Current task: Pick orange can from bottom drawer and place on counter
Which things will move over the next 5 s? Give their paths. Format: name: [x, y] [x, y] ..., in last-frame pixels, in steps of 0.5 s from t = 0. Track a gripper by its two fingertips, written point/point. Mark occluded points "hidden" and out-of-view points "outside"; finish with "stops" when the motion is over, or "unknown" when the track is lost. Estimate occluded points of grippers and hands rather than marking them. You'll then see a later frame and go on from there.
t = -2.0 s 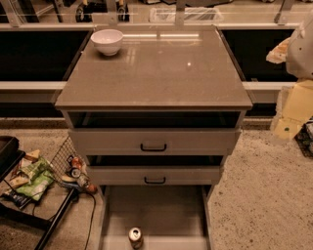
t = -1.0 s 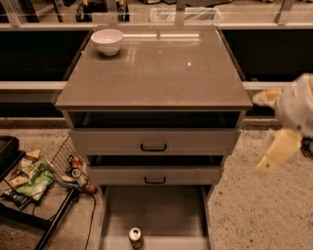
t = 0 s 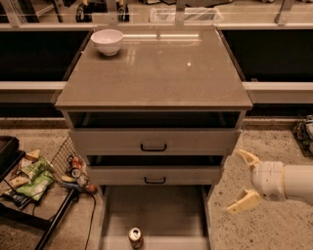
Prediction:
robot gripper: [237, 151]/[225, 210] [228, 166]/[214, 223] [223, 170]/[206, 227] [207, 182]/[191, 237] [187, 196]/[175, 247] [175, 204]/[165, 248] [171, 208]/[162, 248] [156, 206]/[153, 248] [145, 204]/[146, 248] [141, 208]/[143, 248] [135, 214]/[138, 248]

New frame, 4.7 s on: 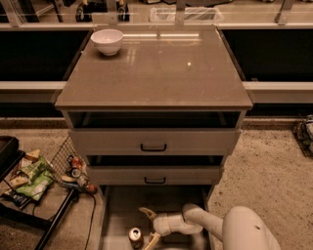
orange can: [136, 238] [136, 238] [139, 236] [143, 232] [147, 229] [164, 209] [181, 190] [189, 173] [188, 169] [196, 139] [204, 108]
robot gripper: [140, 209]/[142, 248] [133, 217]/[136, 248] [134, 218]/[135, 245] [138, 217]/[137, 240] [142, 215]/[140, 235] [160, 195]/[157, 214] [178, 174]/[174, 193] [186, 157]/[180, 175] [186, 153]/[180, 171] [193, 122]/[187, 138] [201, 91]/[194, 106]

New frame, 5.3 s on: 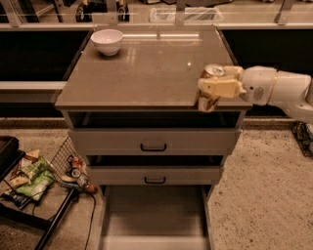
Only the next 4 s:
orange can: [210, 88] [204, 68] [199, 48] [192, 48] stops
robot gripper: [205, 71]/[198, 84] [200, 53]/[192, 64] [194, 35]/[186, 43] [187, 35]/[179, 44] [184, 37]/[177, 45] [186, 38]/[178, 46] [188, 38]/[179, 47] [207, 28]/[175, 47] [225, 11]/[187, 35]

